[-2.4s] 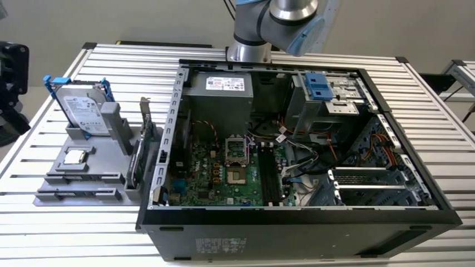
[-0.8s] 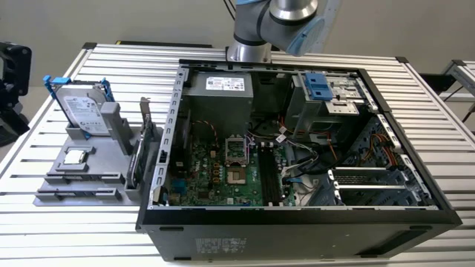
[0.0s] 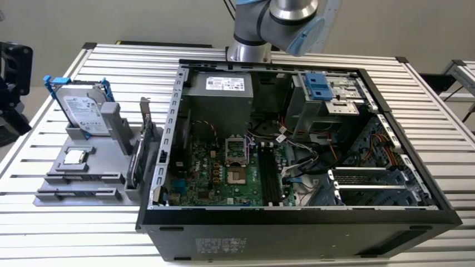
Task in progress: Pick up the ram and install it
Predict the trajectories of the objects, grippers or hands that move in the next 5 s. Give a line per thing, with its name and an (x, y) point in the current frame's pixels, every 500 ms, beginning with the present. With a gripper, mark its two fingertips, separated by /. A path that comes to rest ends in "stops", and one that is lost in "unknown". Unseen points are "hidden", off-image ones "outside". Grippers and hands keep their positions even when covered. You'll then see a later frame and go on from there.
gripper: (21, 131)/(21, 131) (21, 131)/(21, 131) (21, 131)/(21, 131) (22, 131)/(22, 131) outside/(40, 102) outside/(40, 102) outside/(41, 103) outside/(41, 103) outside/(43, 102) stops

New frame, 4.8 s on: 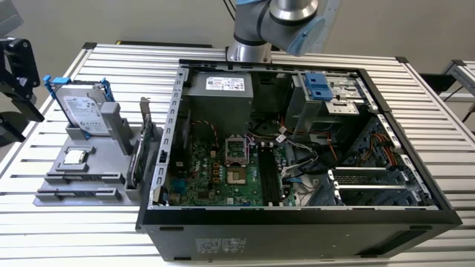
gripper: outside/(43, 101) outside/(43, 102) outside/(43, 104) outside/(42, 106) outside/(43, 107) outside/(42, 109) outside/(42, 111) stops

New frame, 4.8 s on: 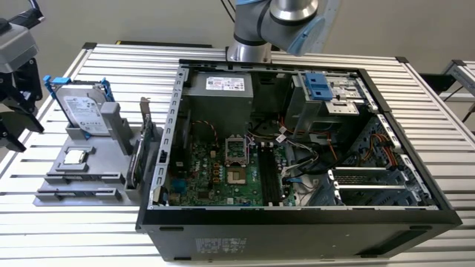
gripper: outside/(43, 113) outside/(44, 115) (1, 163)/(45, 116) (3, 165)/(47, 117) (5, 166)/(48, 118) (7, 167)/(50, 119) (8, 168)/(50, 120) (8, 168)/(51, 121) stops

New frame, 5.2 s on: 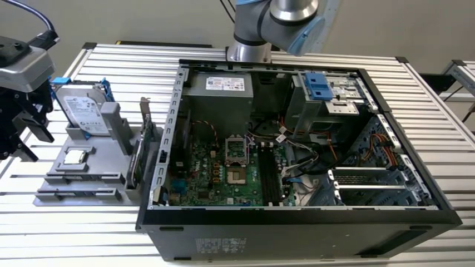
gripper: (12, 171)/(53, 124) (13, 172)/(54, 125) (14, 173)/(55, 126) (15, 174)/(55, 127) (16, 175)/(56, 128) (18, 176)/(57, 130) (20, 178)/(59, 132) (22, 180)/(60, 134) (24, 181)/(61, 135) (25, 182)/(62, 137) (27, 184)/(64, 138)

